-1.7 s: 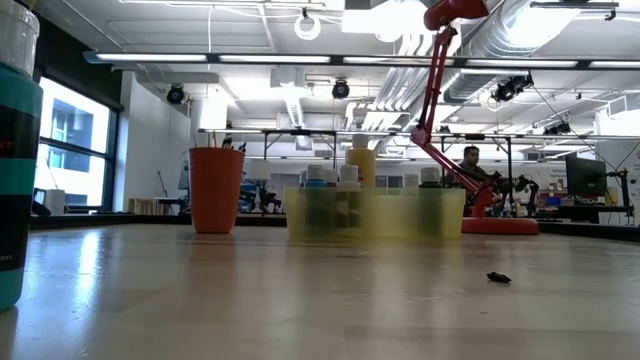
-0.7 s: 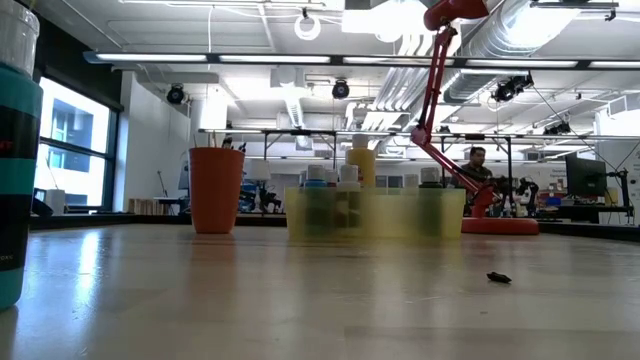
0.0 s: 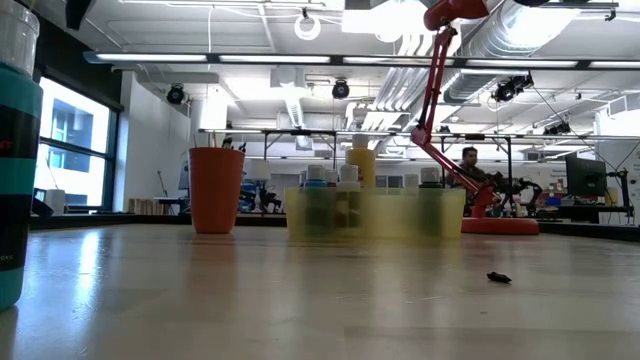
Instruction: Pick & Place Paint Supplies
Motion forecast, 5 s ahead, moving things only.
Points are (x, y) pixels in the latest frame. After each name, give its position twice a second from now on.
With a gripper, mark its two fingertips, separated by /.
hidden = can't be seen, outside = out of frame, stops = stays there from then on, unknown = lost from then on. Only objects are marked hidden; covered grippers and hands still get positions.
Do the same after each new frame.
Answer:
teal paint bottle: (10, 155) (10, 155) (10, 155) (9, 155) (8, 155) (5, 152) (7, 93) (212, 8) (337, 14) (366, 67) (391, 116)
robot's left gripper: (64, 13)/outside (57, 72)/outside (50, 76)/outside (20, 67)/outside (18, 72)/outside (10, 67)/outside (13, 24)/outside outside outside (372, 40)/(378, 33) (378, 96)/(384, 92)

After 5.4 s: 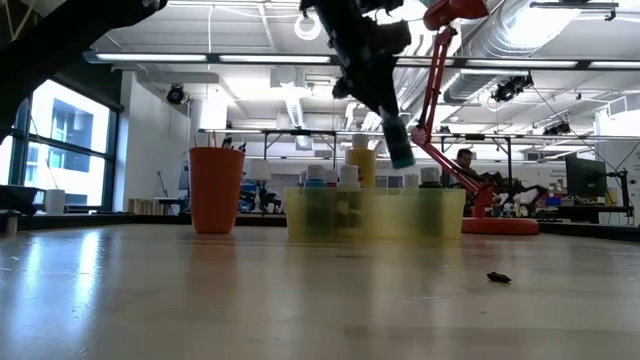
teal paint bottle: (396, 138) (386, 175) (386, 186) (385, 196) (388, 200) stops
robot's left gripper: (384, 117)/(390, 113) (377, 151)/(383, 149) (378, 172)/(384, 170) (379, 174)/(385, 172) (382, 180)/(388, 178) (381, 180)/(391, 177) (375, 160)/(387, 154) (375, 119)/(388, 108) (372, 45)/(382, 26) outside outside

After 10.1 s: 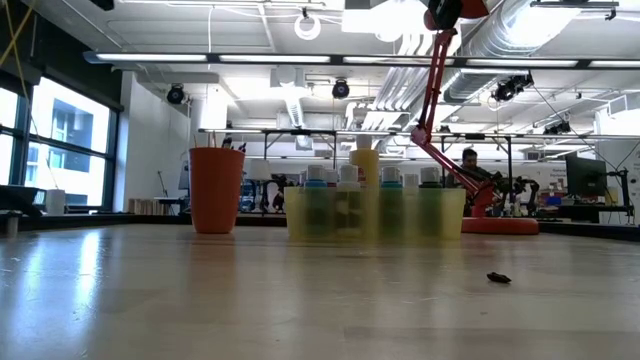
robot's left gripper: outside outside (133, 25)/(133, 25) (129, 59)/(129, 59) (131, 60)/(131, 60) (131, 60)/(131, 60) (131, 63)/(131, 63) (136, 66)/(136, 66) (137, 69)/(137, 69) stops
robot's right gripper: outside outside outside outside outside outside outside (504, 37)/(503, 37) (488, 88)/(488, 88) (486, 108)/(486, 108) (486, 109)/(486, 109)

